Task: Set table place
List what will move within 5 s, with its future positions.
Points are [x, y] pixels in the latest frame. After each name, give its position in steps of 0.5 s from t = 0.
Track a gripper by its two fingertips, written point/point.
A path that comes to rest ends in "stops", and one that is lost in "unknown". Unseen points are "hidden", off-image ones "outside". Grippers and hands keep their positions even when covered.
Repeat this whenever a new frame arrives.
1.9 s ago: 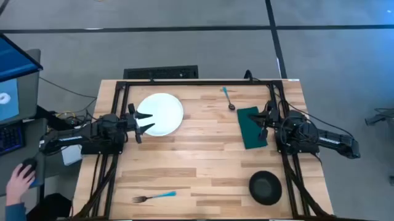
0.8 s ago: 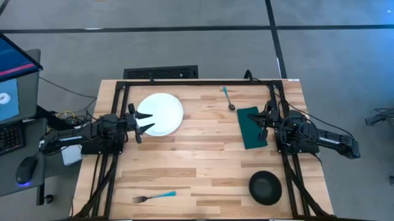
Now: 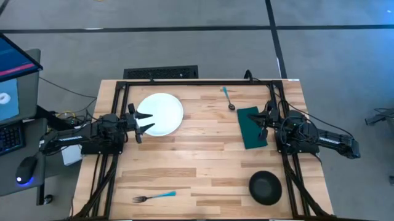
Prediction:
white plate: [159, 115] [159, 115] [159, 115] [159, 115] [159, 115] [159, 115] [159, 115] [159, 115] [160, 115] [161, 114] [177, 115]
robot's left gripper: [153, 116]/[155, 124] [153, 116]/[155, 124] [153, 116]/[155, 124] [153, 116]/[155, 124] [152, 113]/[154, 120] [149, 107]/[153, 113] [145, 97]/[151, 101] [146, 97]/[151, 100] [145, 102]/[150, 105] [147, 104]/[148, 104] [155, 102]/[155, 102]

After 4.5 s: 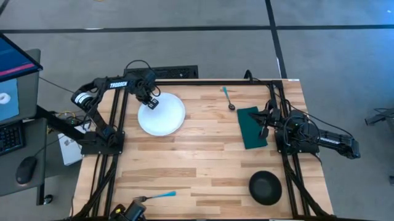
white plate: [161, 114] [177, 115] [194, 117] [202, 135] [201, 151] [201, 154] stops
robot's left gripper: [147, 104]/[148, 104] [155, 102]/[155, 102] [182, 91]/[182, 91] [196, 118]/[196, 118] [196, 130]/[196, 130] [196, 133]/[196, 133] [196, 132]/[196, 132] [196, 132]/[197, 134] [198, 116]/[199, 121] [201, 81]/[201, 89] [168, 67]/[171, 75]

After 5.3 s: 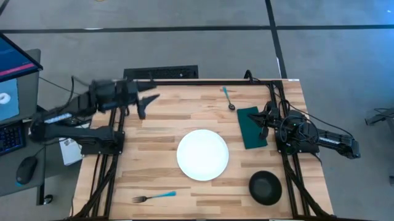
robot's left gripper: [157, 87]/[159, 95] [153, 107]/[155, 113] stops
robot's right gripper: [247, 115]/[248, 114] [249, 117]/[249, 116] [250, 127]/[250, 126] [246, 127]/[245, 125] [244, 127]/[243, 122] [251, 149]/[249, 140] [260, 173]/[261, 163] [261, 176]/[263, 165] [259, 176]/[262, 166] stops

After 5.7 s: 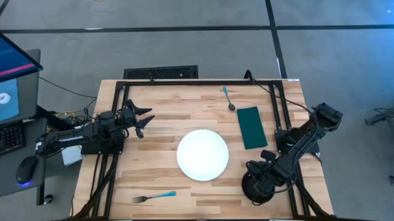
black bowl: [258, 186] [252, 186] [238, 159] [220, 155] [207, 155] [204, 154] [204, 152] stops
robot's right gripper: [256, 173]/[257, 170] [253, 171]/[254, 171] [240, 144]/[240, 144] [216, 139]/[216, 139] [202, 146]/[202, 145] [198, 141]/[198, 140] [199, 142]/[199, 142] [200, 141]/[200, 139] [202, 145]/[201, 137] [201, 137]/[199, 128] [210, 128]/[210, 118]

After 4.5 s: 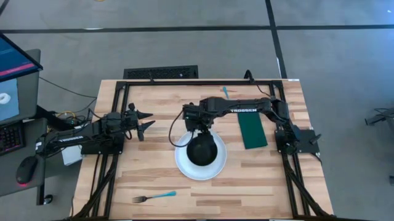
robot's left gripper: [153, 115]/[155, 121] [153, 116]/[155, 121] [153, 116]/[155, 121] [153, 116]/[155, 121] [153, 116]/[155, 121] [152, 114]/[154, 119] [146, 119]/[147, 125] [138, 139]/[141, 141] [139, 156]/[143, 157] [133, 181]/[137, 181] [137, 195]/[142, 196]
robot's right gripper: [201, 137]/[199, 128] [210, 128]/[210, 118] [222, 111]/[224, 100] [236, 106]/[240, 96] [236, 115]/[240, 106] [234, 118]/[238, 110] stops

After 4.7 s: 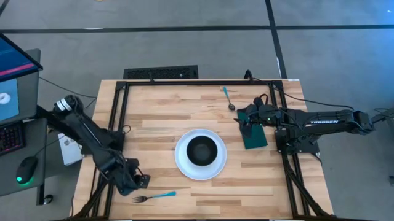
fork with teal handle: [154, 196] [154, 196] [154, 196] [154, 196] [154, 196] [154, 195] [154, 194] [155, 193] [155, 190] [156, 187] [159, 185]
robot's left gripper: [135, 187]/[140, 188] [135, 196]/[140, 197] [132, 197]/[136, 198] [127, 200]/[132, 201] [129, 205]/[134, 207] [130, 206]/[134, 208] [131, 200]/[136, 201] [135, 195]/[139, 197] [136, 188]/[141, 189] [139, 180]/[144, 180] [142, 175]/[147, 175]

